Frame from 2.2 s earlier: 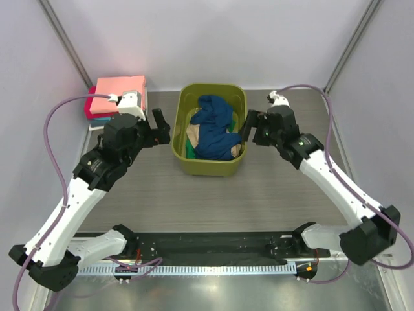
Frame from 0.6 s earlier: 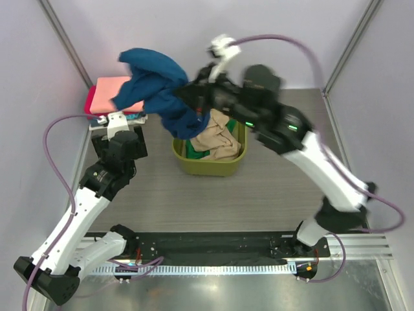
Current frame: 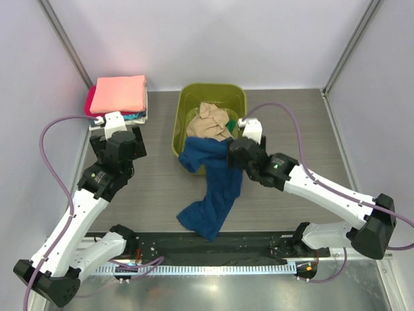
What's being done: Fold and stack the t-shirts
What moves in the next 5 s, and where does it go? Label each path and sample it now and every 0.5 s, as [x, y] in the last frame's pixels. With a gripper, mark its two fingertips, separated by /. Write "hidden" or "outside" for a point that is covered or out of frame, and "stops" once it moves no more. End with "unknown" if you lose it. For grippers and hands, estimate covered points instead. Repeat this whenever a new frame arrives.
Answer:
dark blue printed t-shirt: [213, 187] [218, 187] [218, 187] [241, 176] [271, 168] [276, 178] [275, 179] [274, 179] [273, 179] [271, 179] [269, 177]
olive green plastic bin: [210, 129] [210, 129] [210, 129] [201, 132] [173, 142] [137, 154] [133, 155] [116, 160] [90, 166] [78, 166] [78, 167]
beige t-shirt: [211, 130] [211, 130] [211, 130] [201, 134] [175, 146] [144, 159] [139, 161] [123, 166] [100, 173] [89, 171] [88, 171]
green t-shirt: [208, 141] [208, 141] [208, 141] [198, 145] [170, 156] [138, 171] [134, 172] [120, 177] [100, 181] [85, 183] [84, 184]
robot's left gripper: [109, 149]/[135, 142] [138, 146]/[162, 142] [161, 138]/[182, 134] [177, 133]/[177, 133] [129, 151]/[130, 150] [90, 145]/[116, 135] [168, 138]/[187, 138] [126, 160]/[144, 159] [133, 156]/[153, 153] [130, 170]/[149, 165] [146, 170]/[166, 167]
robot's right gripper: [232, 155]/[252, 154] [248, 148]/[273, 151] [233, 174]/[250, 172] [277, 156]/[277, 156] [295, 158]/[295, 158] [289, 159]/[289, 159] [287, 161]/[287, 161] [283, 161]/[283, 161] [280, 161]/[280, 161] [274, 162]/[274, 162] [265, 155]/[287, 162]

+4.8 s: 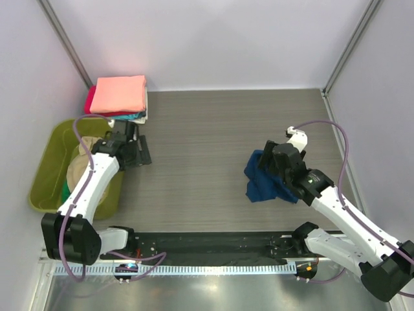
dark blue printed t-shirt: [270, 178] [267, 176] [266, 176] [266, 176] [243, 168] [211, 175] [207, 175] [206, 167] [214, 157] [221, 161] [223, 161]
robot's left gripper: [129, 169]/[149, 163] [172, 181]/[190, 180] [235, 195]/[251, 198] [258, 198]/[258, 198] [196, 151]/[196, 151] [175, 174]/[175, 174] [174, 172]/[174, 172] [167, 163]/[167, 163] [142, 122]/[142, 122] [157, 169]/[169, 166] [177, 190]/[187, 188]
robot's right gripper: [261, 158]/[281, 163] [275, 161]/[296, 171] [279, 170]/[295, 181] [282, 177]/[286, 180] [280, 158]/[280, 158] [245, 177]/[261, 181] [239, 199]/[247, 199] [243, 182]/[243, 182] [285, 130]/[297, 137] [270, 150]/[288, 159] [253, 168]/[271, 175]

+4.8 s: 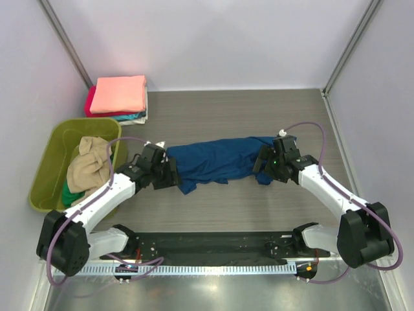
dark blue printed t-shirt: [222, 161] [225, 160] [229, 160] [210, 149] [213, 160] [217, 167] stops
robot's left gripper: [171, 185]/[182, 182] [186, 193]/[193, 192] [184, 181]/[184, 181] [157, 130]/[157, 130] [161, 110]/[167, 109] [165, 141]/[176, 138] [183, 148]/[191, 145] [189, 148]/[194, 147] [182, 142]/[190, 141] [186, 149]/[191, 148] [186, 145]/[186, 145]
robot's right gripper: [253, 169]/[271, 176] [254, 168]/[272, 175] [261, 177]/[267, 179] [271, 149]/[271, 149] [288, 145]/[296, 150] [277, 153]/[294, 163] [271, 150]/[287, 160] [271, 151]/[287, 161] [270, 154]/[286, 163] [270, 156]/[286, 165] [283, 156]/[298, 169]

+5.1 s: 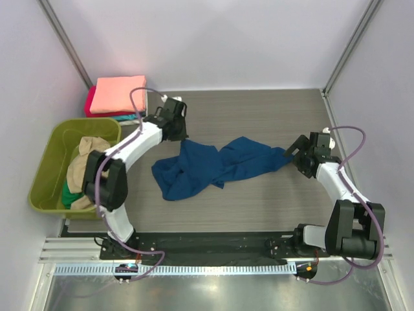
dark blue printed t-shirt: [217, 166] [215, 165] [215, 165] [215, 165] [215, 165] [215, 165] [215, 165] [215, 154] [214, 153] [236, 158] [244, 167]
robot's left gripper: [184, 138]/[184, 138] [173, 128]/[173, 128] [168, 134]/[168, 134] [166, 134]/[166, 134] [165, 134]/[165, 134] [165, 135]/[165, 135] [164, 135]/[164, 135] [158, 124]/[158, 124] [95, 119]/[95, 119] [102, 56]/[102, 56] [171, 100]/[184, 99]
robot's right gripper: [284, 155]/[299, 168] [286, 151]/[297, 163] [287, 149]/[294, 156] [283, 151]/[293, 163] [283, 153]/[291, 161] [291, 153]/[293, 155] [290, 153]/[290, 153] [301, 129]/[301, 129] [334, 112]/[334, 112] [368, 79]/[368, 79] [297, 116]/[311, 129]

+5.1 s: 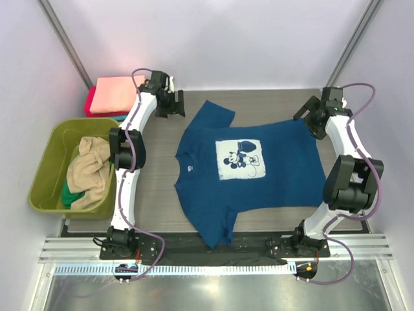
dark blue printed t-shirt: [246, 170] [254, 165] [254, 165] [251, 165] [250, 165] [250, 165] [248, 163] [229, 153] [224, 151] stops
robot's left gripper: [170, 116]/[185, 114] [192, 127]/[207, 124] [200, 134]/[215, 132] [159, 123]/[174, 120] [179, 131]/[193, 130] [183, 134]/[192, 133] [190, 127]/[190, 127] [159, 119]/[172, 117] [170, 158]/[185, 158] [178, 215]/[192, 216] [194, 219]/[195, 219]
robot's right gripper: [296, 119]/[311, 132] [291, 124]/[306, 137] [289, 127]/[304, 140] [283, 128]/[297, 140] [279, 126]/[294, 137] [280, 128]/[295, 140] [278, 134]/[293, 145] [275, 135]/[290, 146] [279, 146]/[294, 159] [284, 154]/[299, 167] [300, 162]/[312, 179]

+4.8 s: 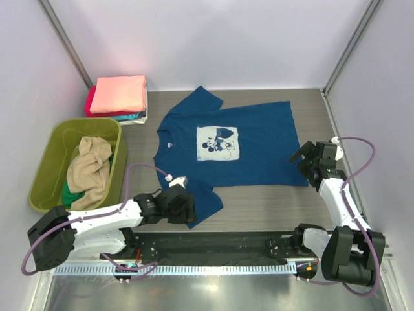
dark blue printed t-shirt: [224, 151] [224, 151] [224, 150] [224, 150] [224, 151] [224, 152] [225, 144] [225, 136] [224, 132] stops
robot's left gripper: [186, 219]/[197, 219] [193, 215]/[193, 215] [188, 213]/[188, 213] [187, 213]/[187, 213] [187, 213]/[187, 213] [185, 211]/[185, 211] [182, 188]/[182, 188] [172, 140]/[172, 140] [172, 115]/[180, 113] [158, 153]/[171, 148] [155, 165]/[169, 158]
robot's right gripper: [290, 159]/[305, 175] [302, 166]/[311, 183] [303, 166]/[308, 176] [307, 171]/[316, 189] [299, 172]/[304, 180] [297, 183]/[297, 183] [299, 174]/[299, 174] [302, 151]/[302, 151] [290, 119]/[296, 133] [289, 143]/[301, 159] [288, 151]/[298, 164]

